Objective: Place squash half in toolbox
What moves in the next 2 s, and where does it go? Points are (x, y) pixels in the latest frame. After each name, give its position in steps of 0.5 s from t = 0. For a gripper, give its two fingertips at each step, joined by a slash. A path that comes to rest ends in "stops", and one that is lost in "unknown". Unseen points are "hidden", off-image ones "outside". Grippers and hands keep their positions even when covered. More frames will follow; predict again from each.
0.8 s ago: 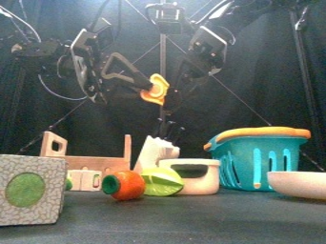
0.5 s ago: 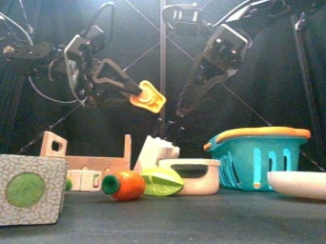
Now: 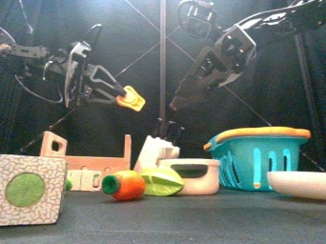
yellow squash half: (131, 99) (115, 124) (104, 138) (105, 165) (106, 171)
left gripper: (125, 93)/(121, 102) (111, 119)/(106, 125) (102, 132)/(96, 138) (101, 135)/(92, 144) (101, 135)/(91, 145)
right gripper: (174, 110)/(171, 105) (179, 107)/(176, 103) (180, 110)/(177, 106) (181, 112)/(177, 108) (181, 113)/(177, 109)

